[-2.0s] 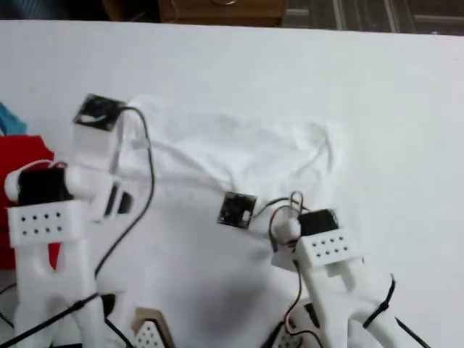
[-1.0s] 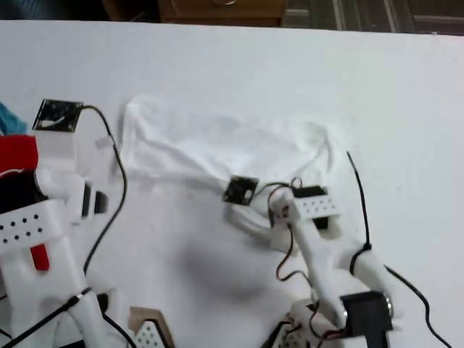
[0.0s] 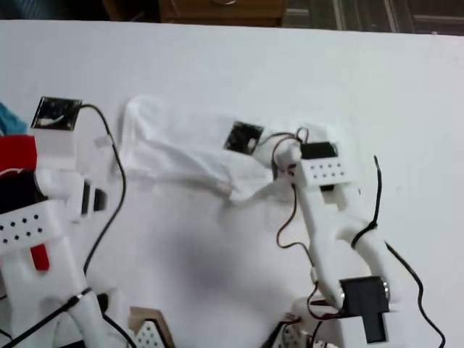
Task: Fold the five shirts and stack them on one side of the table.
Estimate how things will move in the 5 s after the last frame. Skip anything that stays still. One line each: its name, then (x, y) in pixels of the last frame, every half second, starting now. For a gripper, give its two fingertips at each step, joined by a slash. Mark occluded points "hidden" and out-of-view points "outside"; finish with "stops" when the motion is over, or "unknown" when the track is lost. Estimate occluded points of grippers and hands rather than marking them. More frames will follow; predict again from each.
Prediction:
left gripper: (106, 201)/(83, 201) (106, 199)/(83, 199) (104, 197)/(82, 198) (103, 196)/(80, 196) (102, 194)/(79, 195) (101, 192)/(79, 193) (100, 180)/(73, 184) (107, 164)/(74, 170) (126, 158)/(89, 162) (134, 162)/(101, 161) (133, 159)/(116, 157)
right gripper: (287, 182)/(293, 183) (295, 149)/(301, 152) (274, 148)/(282, 151) (276, 135)/(291, 142) (288, 130)/(309, 140) (296, 135)/(319, 147) (299, 142)/(324, 154) (301, 146)/(327, 157) (303, 142)/(329, 153) (305, 136)/(331, 148) (306, 131)/(332, 142)

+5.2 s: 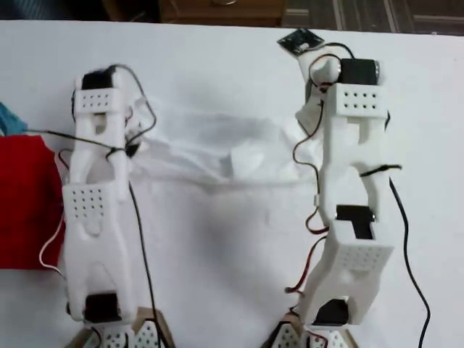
white shirt: (228, 145) (249, 147) (243, 146) (230, 143) (219, 140) (219, 140) (222, 140) (233, 142) stops
left gripper: (130, 156)/(123, 155) (212, 128)/(206, 127) (190, 116)/(183, 115) (159, 112)/(137, 113) (131, 115)/(96, 117) (114, 138)/(80, 142) (101, 140)/(68, 146) (109, 137)/(77, 143) (153, 135)/(118, 135) (154, 144)/(120, 145) (162, 150)/(142, 149)
right gripper: (307, 128)/(333, 140) (356, 130)/(382, 141) (408, 146)/(435, 153) (382, 135)/(408, 144) (347, 131)/(373, 141) (293, 154)/(322, 164) (302, 173)/(339, 176) (316, 179)/(355, 180) (304, 168)/(346, 171) (300, 168)/(342, 172) (294, 168)/(336, 172)

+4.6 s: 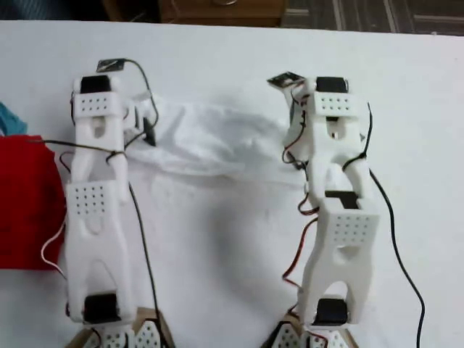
white shirt: (232, 143) (236, 144) (243, 144) (264, 144) (287, 144) (294, 148) (295, 150) (294, 150) (295, 151) stops
left gripper: (154, 146)/(120, 146) (162, 150)/(145, 149) (171, 147)/(165, 146) (227, 133)/(221, 131) (290, 153)/(285, 149) (316, 154)/(303, 144) (301, 144)/(281, 133) (272, 138)/(251, 132) (254, 135)/(235, 132) stops
right gripper: (299, 168)/(341, 172) (295, 165)/(337, 169) (298, 154)/(340, 160) (319, 154)/(360, 161) (382, 154)/(421, 161) (410, 157)/(448, 163) (381, 161)/(420, 166) (332, 167)/(372, 169) (308, 176)/(348, 176) (321, 188)/(357, 188) (321, 168)/(351, 170)

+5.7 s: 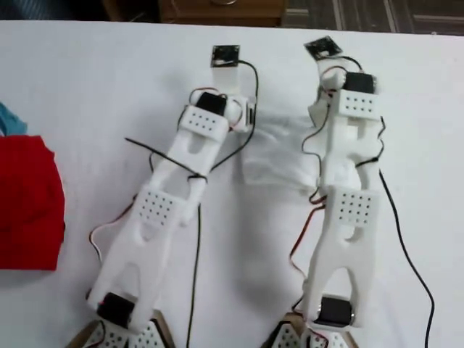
left gripper: (246, 133)/(236, 132) (246, 133)/(236, 132) (245, 133)/(235, 131) (236, 128)/(225, 128) (221, 124)/(210, 124) (203, 118)/(192, 120) (195, 116)/(185, 118) stops
right gripper: (320, 139)/(341, 146) (340, 145)/(361, 151) (315, 144)/(340, 151) (306, 162)/(335, 167) (281, 167)/(312, 170) (253, 175)/(283, 175) (264, 174)/(292, 172) (294, 157)/(319, 159) (324, 141)/(345, 146) (332, 134)/(354, 139) (333, 167)/(358, 171)

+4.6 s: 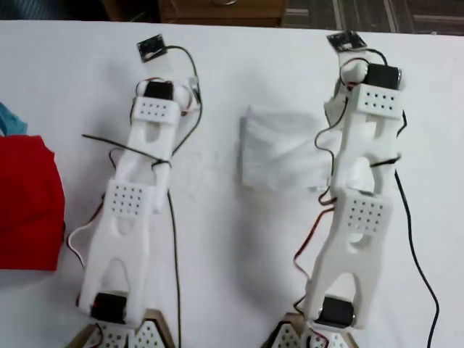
white shirt: (297, 152) (297, 152) (298, 154) (299, 156) (301, 157) (307, 157) (314, 157) (310, 157) (306, 156) (302, 155) (302, 155)
left gripper: (195, 116)/(185, 118) (195, 116)/(185, 118) (198, 117)/(188, 118) (202, 117)/(191, 119) stops
right gripper: (333, 133)/(355, 138) (333, 176)/(358, 179) (334, 170)/(355, 173) (336, 163)/(352, 166) (338, 158)/(350, 161) (345, 157)/(355, 159) (352, 156)/(359, 158) (344, 151)/(352, 153) (337, 147)/(345, 149) (329, 142)/(338, 144) (311, 124)/(325, 127)

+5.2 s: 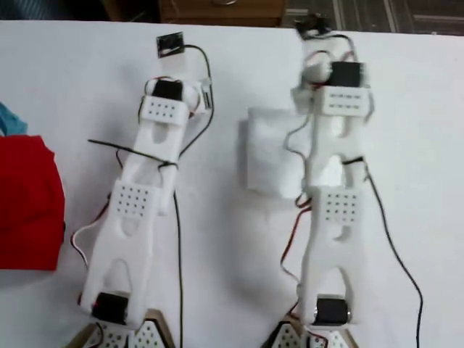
white shirt: (302, 155) (299, 153) (291, 152) (291, 153) (291, 153) (291, 152) (292, 152) (293, 151) stops
left gripper: (204, 116)/(193, 117) (203, 115)/(192, 116) (203, 115)/(192, 116) (203, 115)/(192, 116) (203, 115)/(192, 116) (204, 115)/(193, 116) (221, 125)/(211, 124) (238, 136)/(229, 133) stops
right gripper: (304, 117)/(320, 120) (265, 138)/(281, 142) (267, 128)/(283, 133) (313, 130)/(330, 134) (333, 130)/(349, 134) (324, 122)/(341, 125) (306, 125)/(322, 128) (308, 130)/(325, 134) (315, 130)/(333, 133) (331, 142)/(351, 146) (327, 162)/(349, 165)

